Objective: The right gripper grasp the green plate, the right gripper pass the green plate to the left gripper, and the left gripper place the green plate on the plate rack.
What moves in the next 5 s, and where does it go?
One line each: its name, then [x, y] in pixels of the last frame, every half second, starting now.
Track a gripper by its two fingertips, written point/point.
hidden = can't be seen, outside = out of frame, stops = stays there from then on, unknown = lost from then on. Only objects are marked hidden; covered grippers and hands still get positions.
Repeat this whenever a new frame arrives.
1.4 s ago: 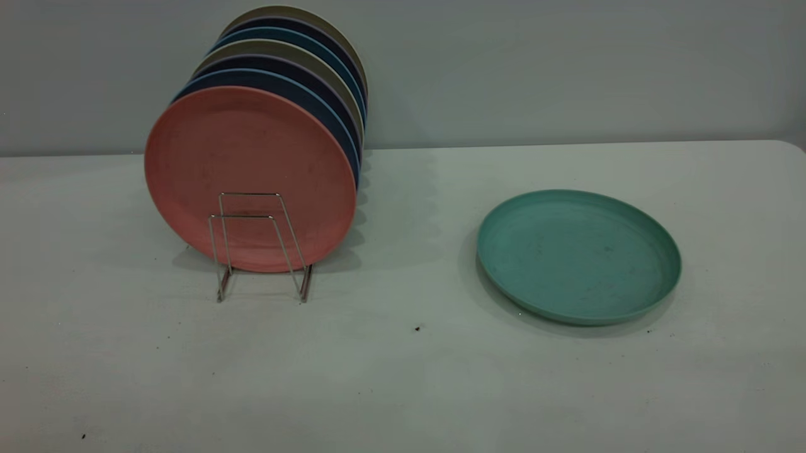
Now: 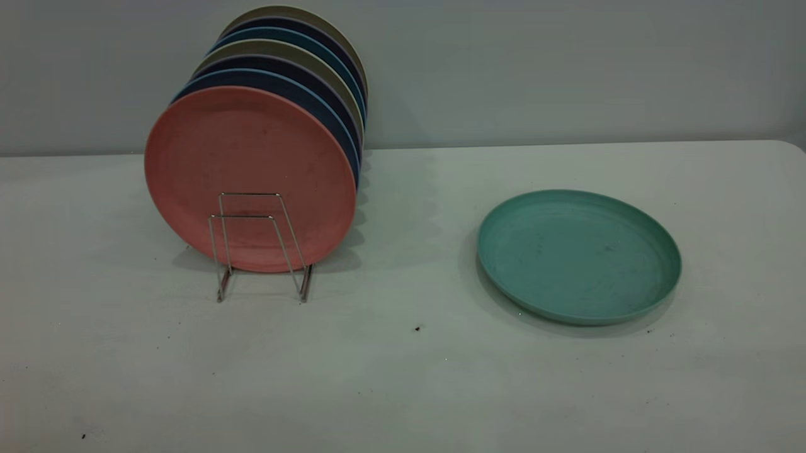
green plate: [579, 257] [579, 257] [579, 257] [579, 257] [579, 257] [579, 257] [579, 257] [579, 257] [577, 257] [582, 271] [568, 242]
robot's left gripper: outside outside outside outside outside outside outside outside outside outside [39, 245]/[88, 222]
robot's right gripper: outside outside outside outside outside [727, 226]/[765, 231] [647, 246]/[675, 257] [670, 241]/[694, 255] [642, 265]/[663, 278] [667, 273]/[668, 273] [654, 219]/[655, 220]

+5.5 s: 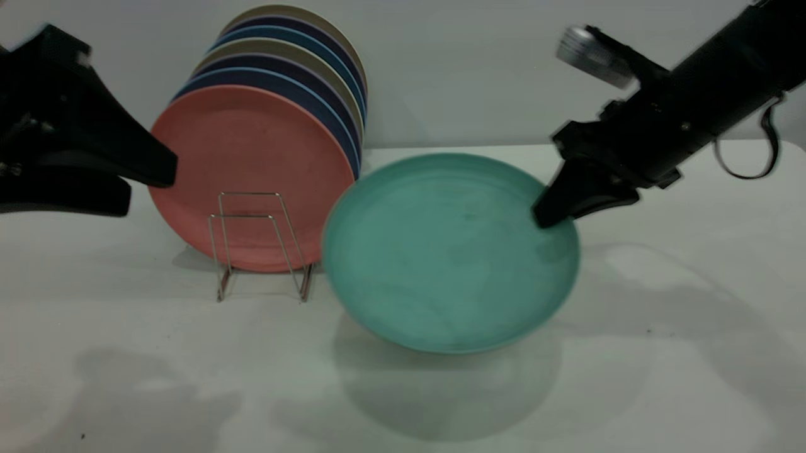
green plate: [451, 253] [346, 243] [244, 237] [194, 257] [113, 180] [146, 92] [182, 71] [208, 98] [220, 141] [228, 173] [237, 192]
robot's left gripper: [132, 201]/[173, 174] [180, 217]/[216, 188] [196, 204]/[212, 191] [183, 199]/[191, 197] [127, 112]/[124, 121] [188, 15]/[186, 27] outside/[204, 1] [233, 22]/[232, 33] [246, 75]/[245, 86] [251, 105]/[249, 121] [252, 75]/[247, 115]
robot's right gripper: [540, 218]/[541, 218] [455, 213]/[456, 214] [378, 198]/[381, 200] [476, 202]/[510, 222] [632, 238]/[666, 254] stops

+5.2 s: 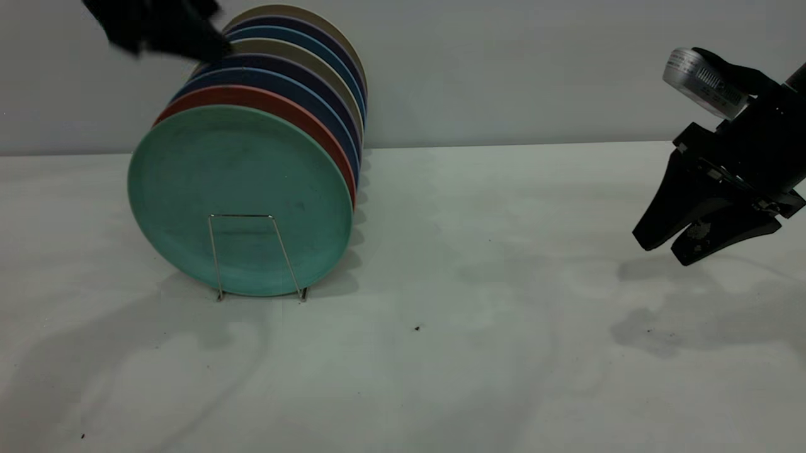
robot's left gripper: [219, 21]/[229, 60] outside/[26, 43] outside outside outside outside outside outside outside outside outside
robot's right gripper: [638, 240]/[672, 255] [675, 214]/[716, 218] [758, 53]/outside outside outside outside outside outside outside outside outside

